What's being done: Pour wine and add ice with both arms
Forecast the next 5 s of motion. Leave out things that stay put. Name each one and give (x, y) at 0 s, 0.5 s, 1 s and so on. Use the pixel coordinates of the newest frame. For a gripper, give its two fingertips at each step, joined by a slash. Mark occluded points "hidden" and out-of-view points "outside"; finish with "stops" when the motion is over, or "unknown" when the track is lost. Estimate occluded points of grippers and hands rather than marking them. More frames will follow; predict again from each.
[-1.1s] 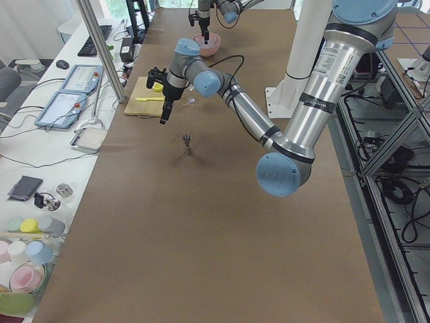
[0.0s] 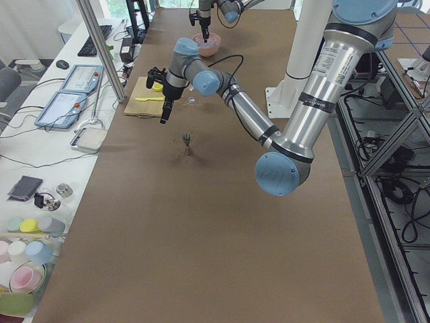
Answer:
small clear ice cube: (206, 42) (200, 37) (194, 34) (187, 47) (186, 59) (186, 70) (189, 82) stops
robot's left gripper: (162, 123)/(166, 110) (162, 123)/(165, 110) (149, 133)/(157, 121) (140, 159)/(152, 147) (132, 176)/(146, 163) (131, 182)/(145, 169) (130, 183)/(143, 169) (129, 183)/(142, 169) (132, 192)/(145, 177) (130, 194)/(143, 178) (128, 203)/(140, 185)
robot's right gripper: (205, 43)/(204, 40) (199, 35)/(198, 32) (192, 37)/(192, 35) (185, 51)/(185, 49) (179, 62)/(180, 61) (181, 71)/(182, 71) (181, 72)/(182, 71) (180, 69)/(183, 68) (174, 52)/(179, 50) (174, 31)/(178, 28) (184, 16)/(184, 9)

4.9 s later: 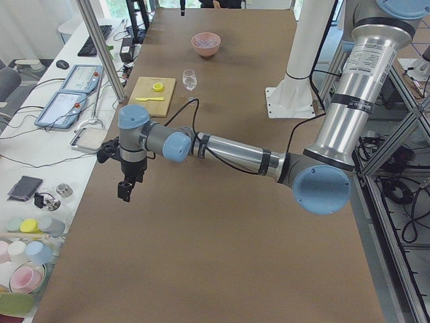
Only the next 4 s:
robot's left gripper: (127, 201)/(140, 183) (134, 220)/(143, 199) (142, 241)/(150, 217) (147, 241)/(153, 217) (146, 233)/(151, 209) (145, 231)/(151, 207) (145, 231)/(151, 207) (150, 235)/(155, 211) (160, 233)/(165, 209)
robot's right gripper: (182, 18)/(183, 12) (195, 7)/outside (209, 5)/outside (215, 4)/outside (209, 1)/outside stops

